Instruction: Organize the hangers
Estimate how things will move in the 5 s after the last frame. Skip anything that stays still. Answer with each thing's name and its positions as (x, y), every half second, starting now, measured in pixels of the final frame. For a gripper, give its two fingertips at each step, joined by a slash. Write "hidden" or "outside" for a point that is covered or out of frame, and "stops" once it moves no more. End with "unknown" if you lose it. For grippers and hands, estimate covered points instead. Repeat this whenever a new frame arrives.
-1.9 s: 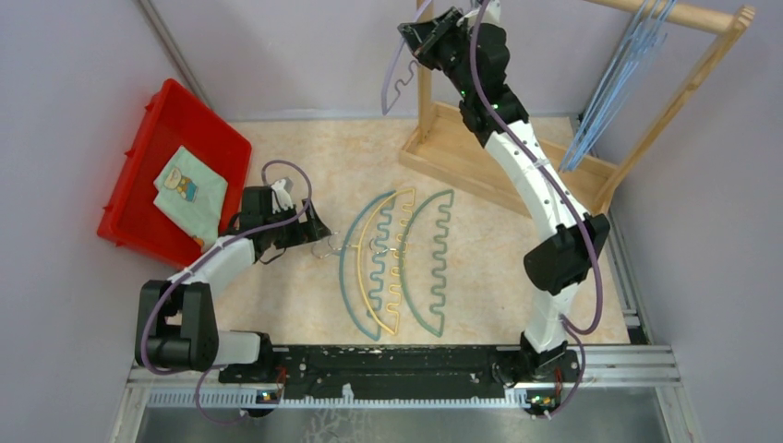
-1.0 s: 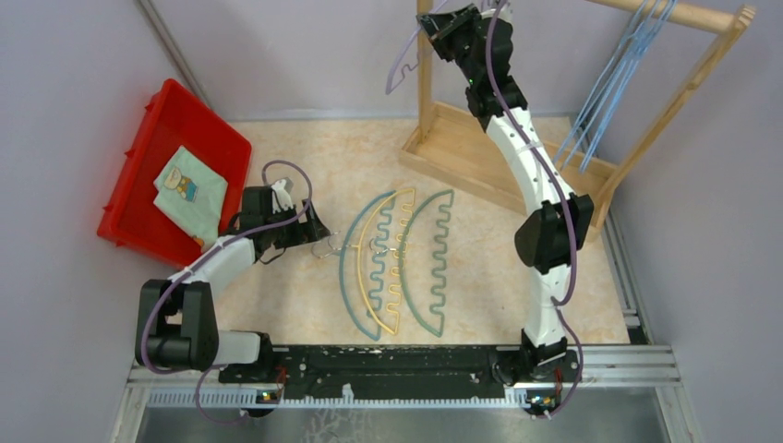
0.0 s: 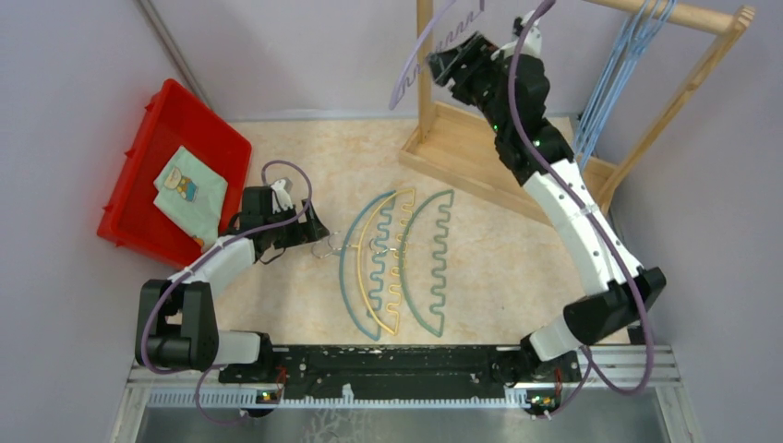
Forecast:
purple wavy hanger: (431, 44) (442, 51) (452, 53) (449, 51) (440, 48) (433, 44) (434, 42) (434, 43) (425, 39) (428, 43) (432, 45)
green wavy hanger: (428, 261) (428, 261) (428, 261) (427, 251) (426, 237) (428, 217) (475, 135) (482, 63) (460, 46) (456, 42) (464, 42)
robot's right gripper: (428, 57)/(450, 69) (397, 241)/(421, 236) (402, 287)/(418, 281) (399, 285)/(405, 283) (407, 284)/(407, 284) (408, 228)/(408, 228) (442, 167)/(442, 167) (449, 72)/(449, 72) (442, 28)/(443, 29) (447, 32)/(448, 32) (446, 38)/(448, 40)

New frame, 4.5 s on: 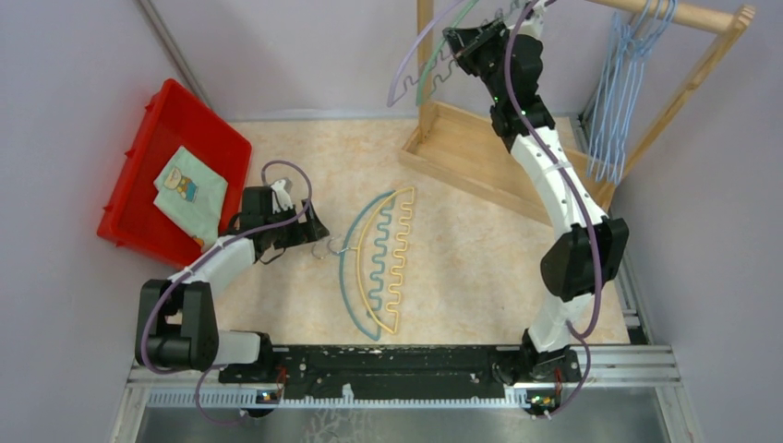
purple wavy hanger: (428, 43) (432, 45) (429, 43) (432, 44) (434, 46) (439, 47) (441, 50) (442, 51) (445, 53) (448, 55) (453, 56)
green wavy hanger: (456, 42) (464, 42) (448, 43) (457, 46) (461, 48) (465, 50) (466, 51) (461, 52) (471, 56) (479, 57) (469, 59)
yellow wavy hanger: (384, 258) (384, 258) (384, 258) (384, 258) (384, 258) (387, 256) (393, 251) (427, 196) (457, 174) (471, 187) (494, 195)
robot's right gripper: (448, 32)/(448, 32) (446, 37)/(447, 40) (455, 40)/(471, 57) (370, 169)/(397, 165) (358, 260)/(378, 251) (351, 279)/(365, 272) (371, 273)/(371, 273) (404, 195)/(404, 195) (431, 171)/(432, 171) (446, 183)/(447, 184) (467, 194)/(467, 195)

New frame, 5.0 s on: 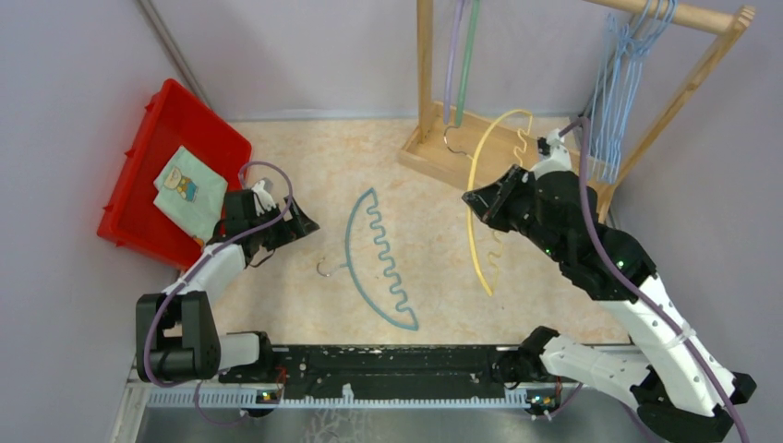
purple wavy hanger: (454, 56) (444, 53) (433, 47) (431, 43) (427, 41) (425, 41) (422, 41) (425, 44) (438, 49) (447, 53) (443, 54)
green wavy hanger: (469, 59) (465, 55) (457, 52) (452, 46) (445, 44) (438, 43) (431, 42) (432, 44) (444, 49) (452, 53) (449, 54)
yellow wavy hanger: (495, 196) (492, 133) (493, 70) (492, 54) (485, 48) (474, 46) (463, 44) (462, 47) (462, 49) stops
robot's right gripper: (468, 194)/(469, 194) (462, 136)/(462, 136) (465, 58)/(465, 58) (478, 31)/(479, 32) (477, 32)/(478, 33) (467, 28)/(468, 28) (443, 25)/(443, 26) (447, 37)/(452, 42) (463, 62)/(484, 79) (396, 166)/(424, 161) (364, 255)/(383, 241)

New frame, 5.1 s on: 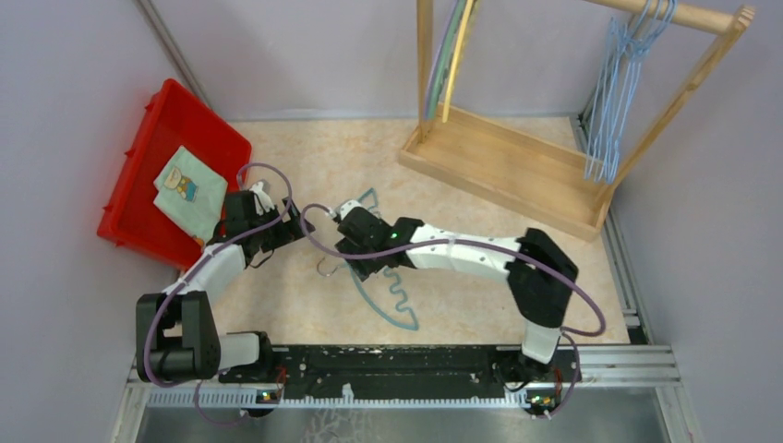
teal blue wavy hanger: (376, 262) (375, 261) (373, 258) (408, 228) (448, 192) (492, 146) (521, 87) (524, 58) (510, 53) (479, 55) (478, 54)
robot's left gripper: (287, 239)/(312, 227) (287, 239)/(312, 227) (287, 239)/(312, 227) (287, 237)/(312, 226) (288, 236)/(313, 225) (290, 235)/(315, 225) (290, 235)/(315, 225) (289, 236)/(314, 225) (289, 236)/(314, 226) (289, 236)/(314, 226) (304, 226)/(333, 222)
robot's right gripper: (360, 269)/(377, 255) (354, 290)/(367, 278) (360, 285)/(360, 284) (398, 224)/(398, 224) (426, 209)/(426, 210) (474, 137)/(475, 137) (517, 62)/(517, 62) (511, 30)/(511, 30) (503, 37)/(503, 38) (485, 63)/(504, 86) (467, 139)/(502, 146)

